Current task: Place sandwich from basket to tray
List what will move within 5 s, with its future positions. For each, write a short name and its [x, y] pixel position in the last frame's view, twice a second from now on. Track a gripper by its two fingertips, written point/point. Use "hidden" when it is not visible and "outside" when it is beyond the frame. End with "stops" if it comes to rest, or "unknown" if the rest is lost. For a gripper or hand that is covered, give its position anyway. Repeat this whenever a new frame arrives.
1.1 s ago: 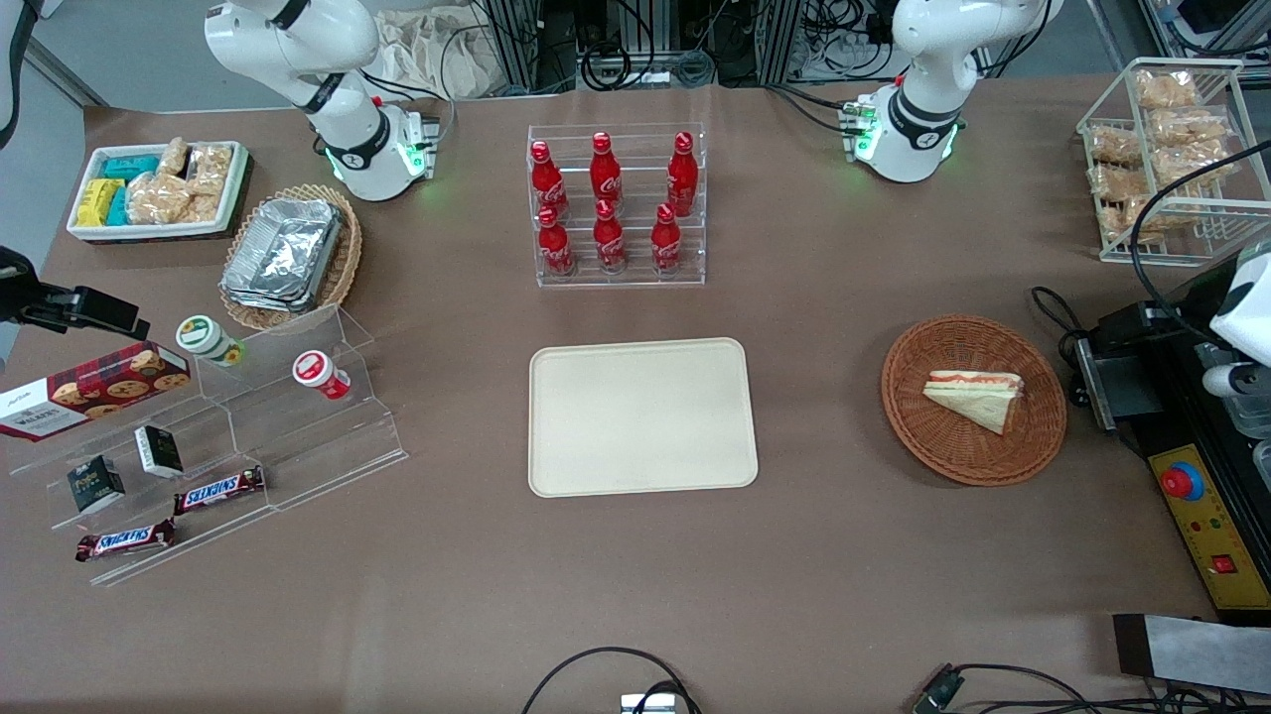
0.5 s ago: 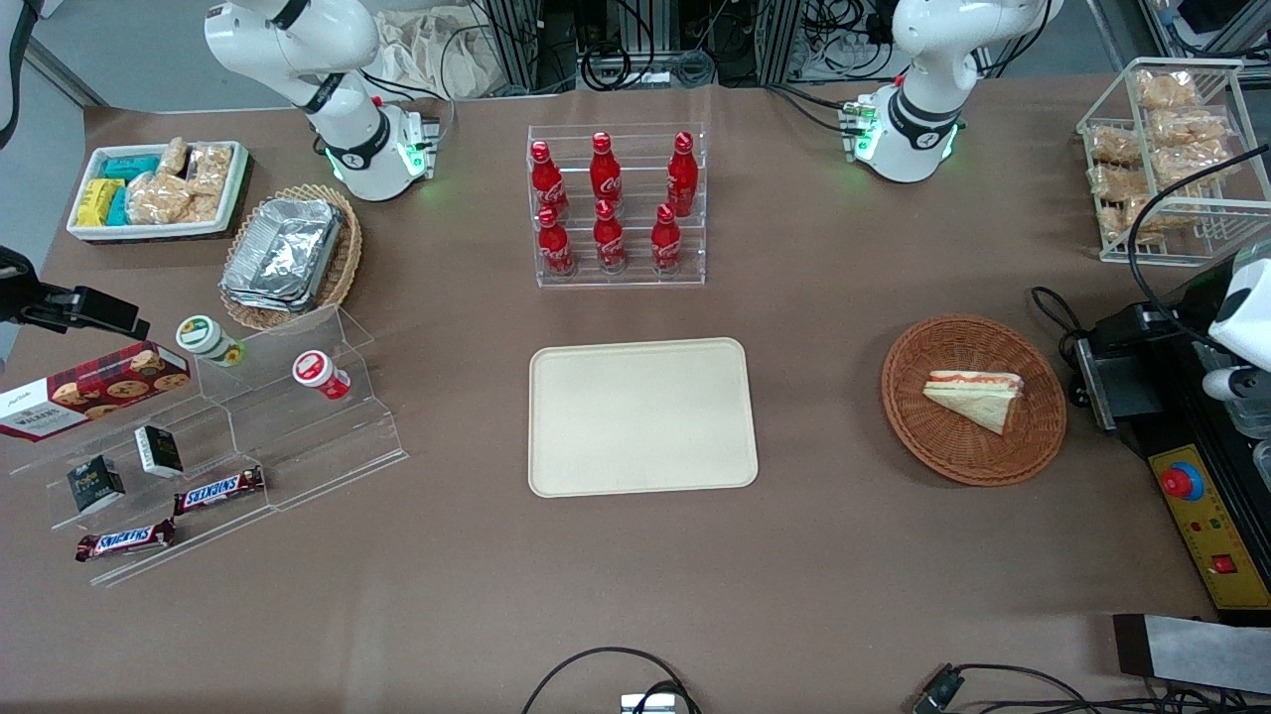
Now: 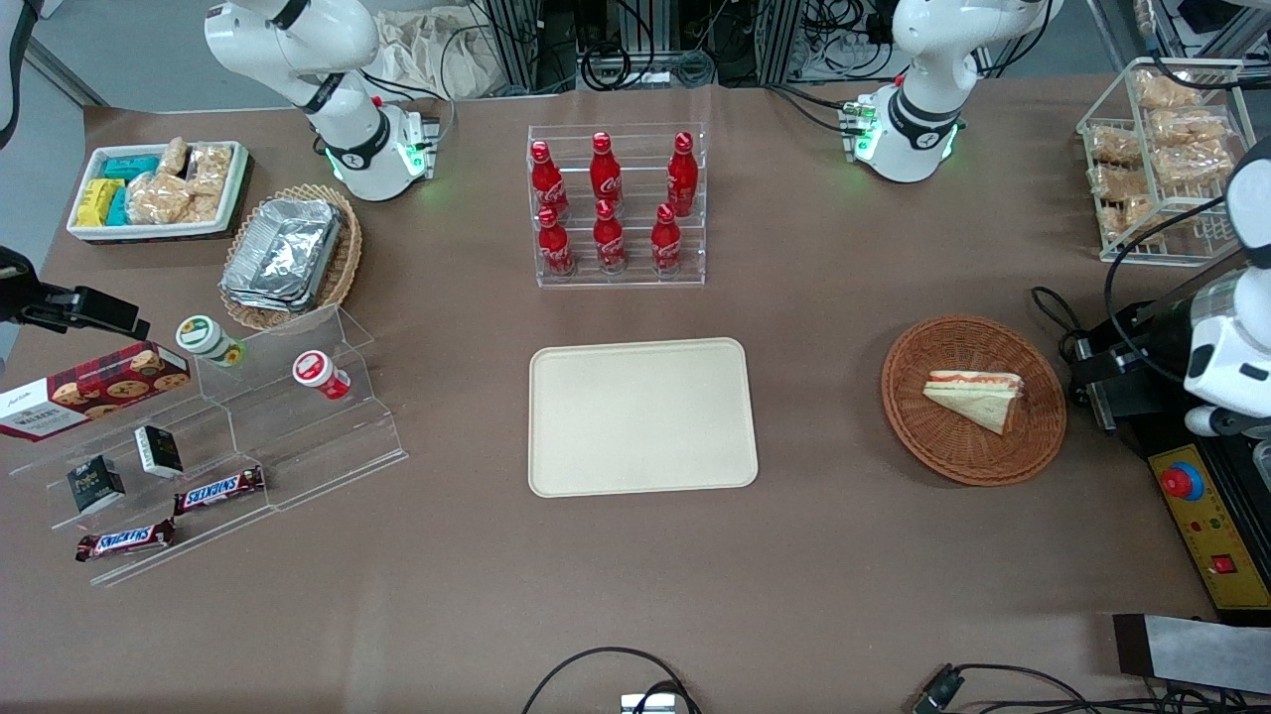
wrapped triangular sandwich: [975, 397] [975, 397] [975, 397] [975, 397] [975, 396] [979, 391] [997, 378] [995, 363] hidden hidden hidden
gripper: [1075, 375]/[1139, 350] [1036, 402]/[1084, 371] [1002, 413]/[1042, 380] [998, 418]/[1034, 383] [986, 414]/[1017, 376] [983, 406]/[999, 387] [1028, 386]/[1041, 375] [964, 360]/[979, 356] [760, 388]/[774, 388] [720, 426]/[732, 426] [718, 408]/[731, 409]

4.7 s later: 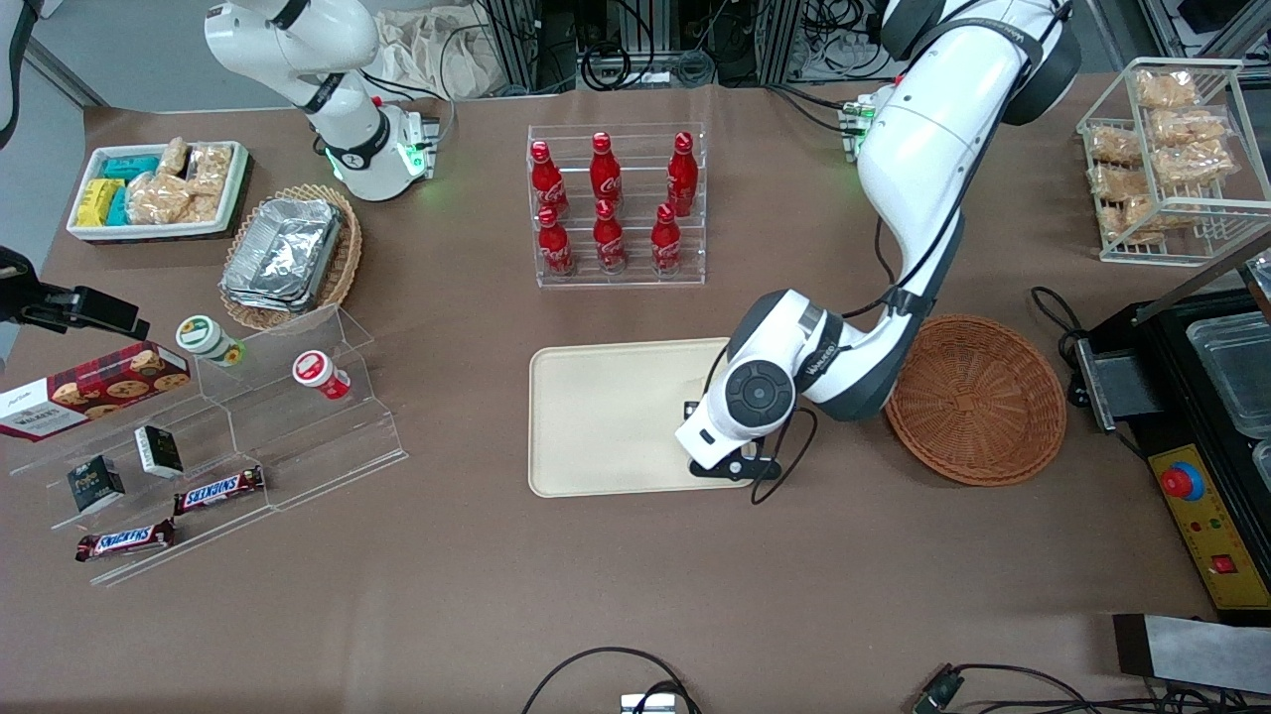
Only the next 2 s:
gripper: [717, 417]/[728, 418] [715, 408]/[735, 409] [729, 394]/[788, 393] [827, 354]/[893, 345] [950, 320]/[1023, 309]

